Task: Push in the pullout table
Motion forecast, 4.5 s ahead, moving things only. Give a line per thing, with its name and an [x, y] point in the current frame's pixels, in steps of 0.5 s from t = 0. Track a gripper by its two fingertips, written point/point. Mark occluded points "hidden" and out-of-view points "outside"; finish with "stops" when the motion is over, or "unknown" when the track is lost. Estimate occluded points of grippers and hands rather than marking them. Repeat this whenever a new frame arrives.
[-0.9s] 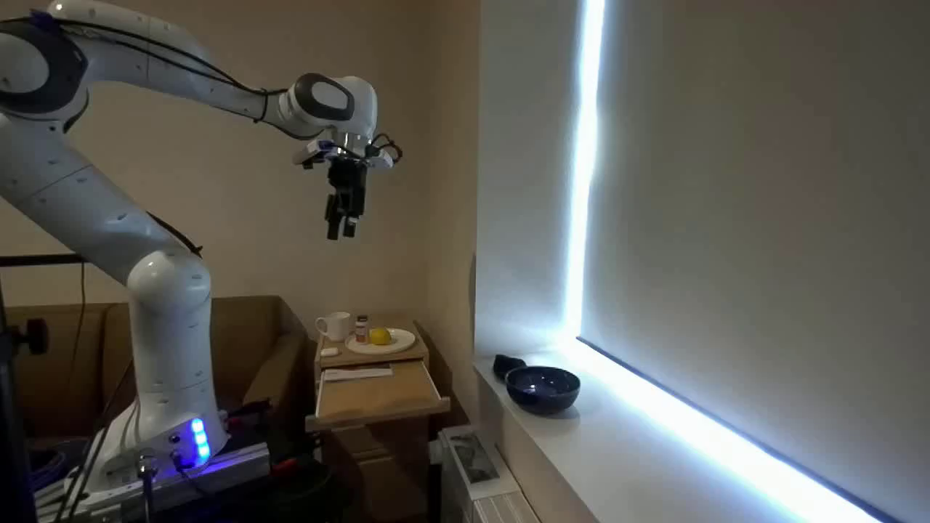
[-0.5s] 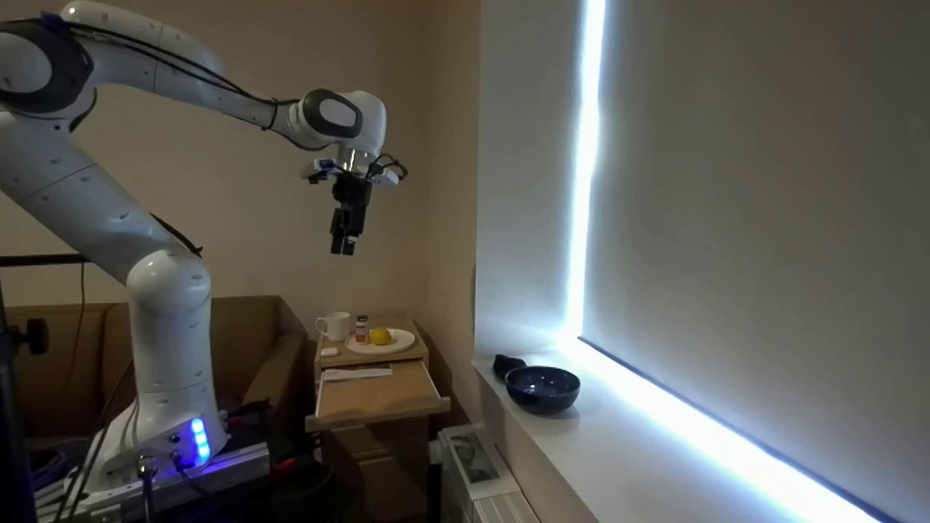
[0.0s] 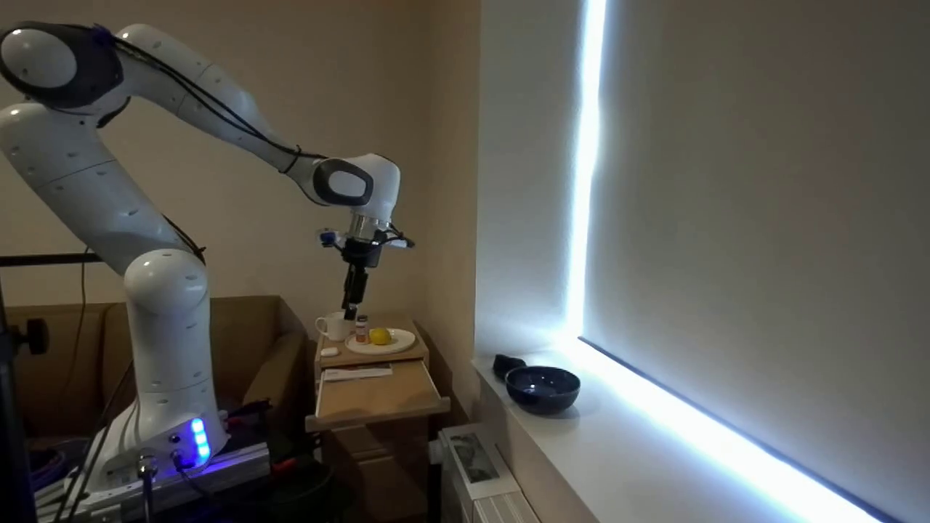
wooden pullout table: [376, 394] [376, 394] [376, 394] [376, 394] [376, 394] [376, 394] [376, 394] [376, 392] [374, 381] [371, 369]
black robot gripper: [346, 309]/[350, 320] [358, 334]/[362, 346] [371, 359]/[373, 372] [381, 378]/[372, 393] [389, 398]/[370, 415] [392, 421]/[371, 438] [395, 433]/[373, 449] [397, 428]/[377, 444] [382, 409]/[365, 425] [341, 394]/[340, 405]

